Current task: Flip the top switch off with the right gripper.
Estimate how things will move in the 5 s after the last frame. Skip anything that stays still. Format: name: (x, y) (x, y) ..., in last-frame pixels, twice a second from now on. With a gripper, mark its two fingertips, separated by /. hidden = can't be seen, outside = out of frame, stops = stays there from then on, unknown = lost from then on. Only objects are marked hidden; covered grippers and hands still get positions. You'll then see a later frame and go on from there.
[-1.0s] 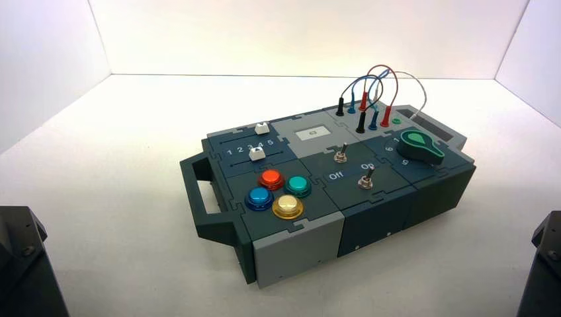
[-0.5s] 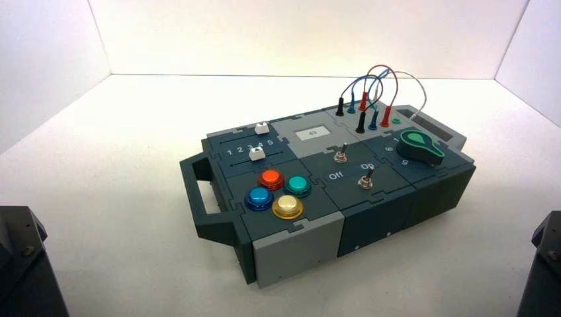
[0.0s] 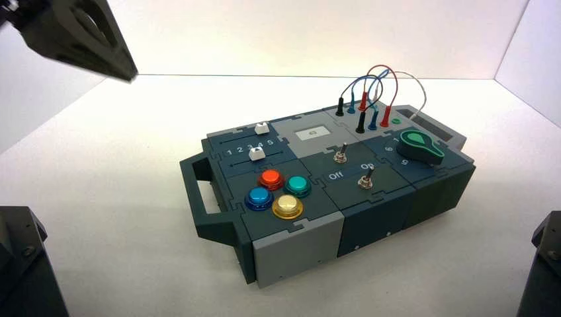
robot's left gripper: (115, 76)/(115, 76) (189, 122)/(189, 122) (209, 154)/(209, 154) (218, 156)/(218, 156) (220, 157)/(220, 157) (220, 157)/(220, 157) (221, 157)/(221, 157) (227, 159)/(227, 159) stops
robot's right gripper: outside outside outside outside (384, 66)/(385, 66) (368, 125)/(368, 126) (361, 142)/(362, 142) (350, 145)/(350, 145) (348, 146)/(348, 146) (356, 155)/(357, 155) (349, 150)/(349, 150)

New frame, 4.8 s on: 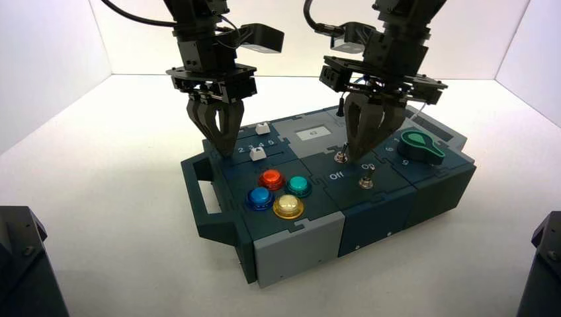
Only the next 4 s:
robot's right gripper: (353, 156)/(353, 156) (347, 146)/(347, 146) (343, 139)/(343, 139) (346, 138)/(346, 138) (354, 138)/(355, 138) (352, 141)/(352, 141) (351, 146)/(351, 146) (340, 153)/(341, 153) (365, 150)/(365, 150)

